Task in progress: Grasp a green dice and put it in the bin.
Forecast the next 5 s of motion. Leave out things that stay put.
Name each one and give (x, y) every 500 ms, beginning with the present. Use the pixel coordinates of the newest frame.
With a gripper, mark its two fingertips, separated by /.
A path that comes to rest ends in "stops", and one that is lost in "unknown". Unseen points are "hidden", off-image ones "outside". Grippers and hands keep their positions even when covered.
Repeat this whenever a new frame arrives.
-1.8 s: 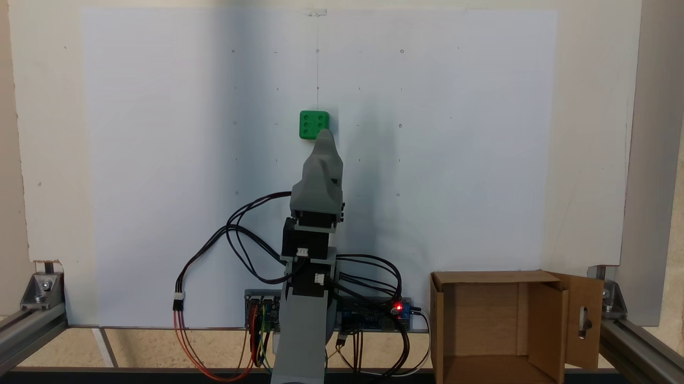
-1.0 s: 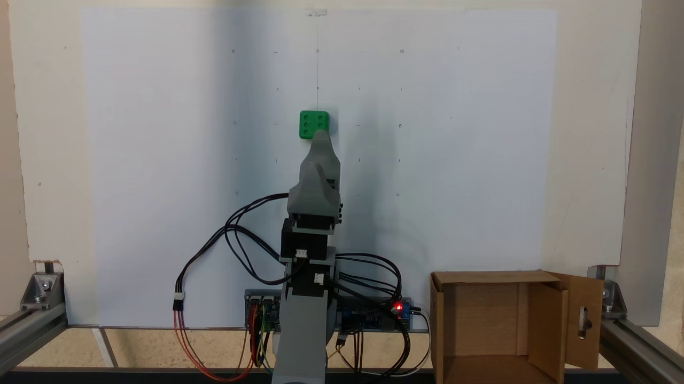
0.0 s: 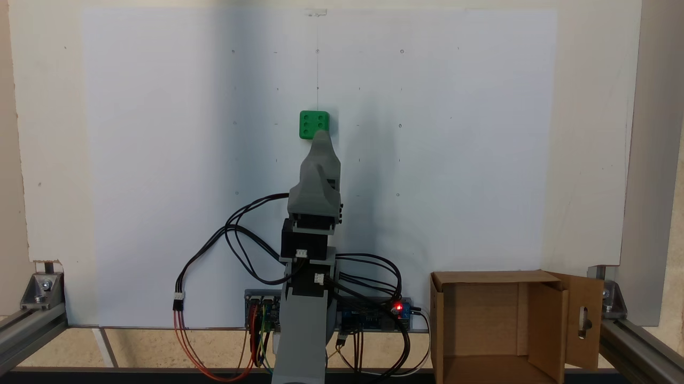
gripper: (307, 210)/(317, 173) (306, 210)/(316, 173) (309, 204)/(318, 169) (319, 120)/(325, 119) (317, 90)/(317, 110) (322, 93)/(319, 136) (325, 64)/(321, 109) (314, 60)/(312, 106) stops

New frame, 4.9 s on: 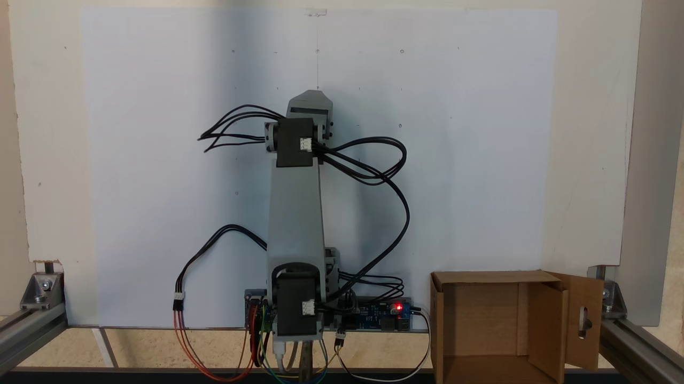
green dice: hidden hidden hidden hidden hidden hidden hidden (493, 266) (496, 311) (517, 295) (508, 295)
gripper: (312, 65)/(310, 108) (312, 67)/(311, 108) (313, 66)/(311, 104) (313, 69)/(312, 102) (318, 79)/(317, 101) (315, 82)/(313, 103) (402, 123)/(393, 138) (598, 338)/(571, 335) (548, 325)/(524, 327) (577, 333)/(534, 333) (658, 235)/(591, 229)

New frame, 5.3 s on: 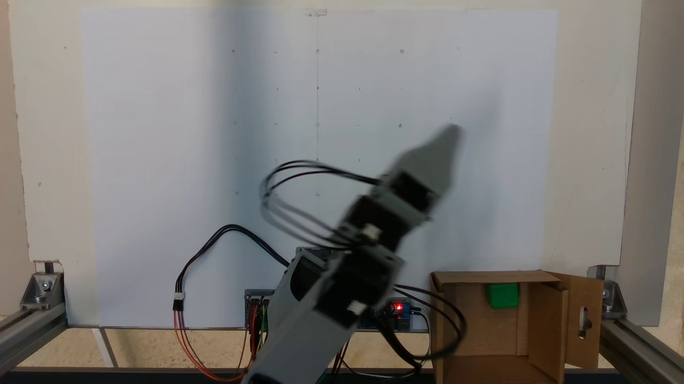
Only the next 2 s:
gripper: (472, 108)/(440, 132) (350, 114)/(343, 140) (331, 119)/(330, 129) (316, 160)/(319, 140) (311, 215)/(315, 175)

